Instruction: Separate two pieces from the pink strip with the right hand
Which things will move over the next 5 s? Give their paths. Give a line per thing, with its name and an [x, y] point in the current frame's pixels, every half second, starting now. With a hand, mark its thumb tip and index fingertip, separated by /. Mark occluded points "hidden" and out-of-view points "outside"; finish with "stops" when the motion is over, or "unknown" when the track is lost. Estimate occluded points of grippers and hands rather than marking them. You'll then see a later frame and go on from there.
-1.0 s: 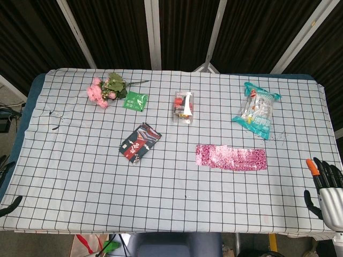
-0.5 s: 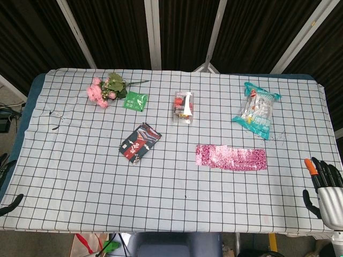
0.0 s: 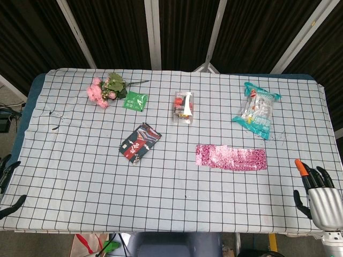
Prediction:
pink patterned card: [203, 155] [203, 155] [203, 155] [203, 155] [203, 155] [202, 155] [198, 155] [188, 156] [183, 158] stops
left robot hand: [25, 196]/[20, 162] [24, 195]/[18, 162] [23, 195]/[17, 161] [21, 193]/[15, 159] [21, 193]/[15, 159] [21, 192]/[14, 158] [20, 192]/[14, 158] [18, 192]/[11, 158] [18, 192]/[10, 158] [19, 192]/[12, 158] [21, 192]/[14, 158]
right robot hand: [296, 191]/[297, 160] [272, 185]/[266, 156] [244, 176]/[232, 153] [223, 175]/[208, 156] [213, 174]/[200, 157] [214, 173]/[202, 156] [210, 174]/[198, 157] [199, 175]/[188, 158] [201, 173]/[190, 155] [215, 168]/[204, 149] [219, 170]/[208, 152]

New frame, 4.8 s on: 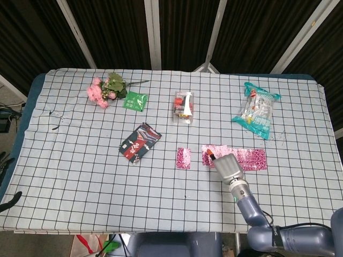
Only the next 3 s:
pink patterned card: [209, 155] [209, 155] [209, 157] [208, 168] [210, 178] [212, 186] [212, 186]
right robot hand: [219, 169]/[208, 150] [219, 171]/[208, 154] [219, 175]/[208, 156] [220, 185]/[207, 166] [223, 196]/[210, 177] [226, 200]/[213, 180] [226, 182]/[217, 156]

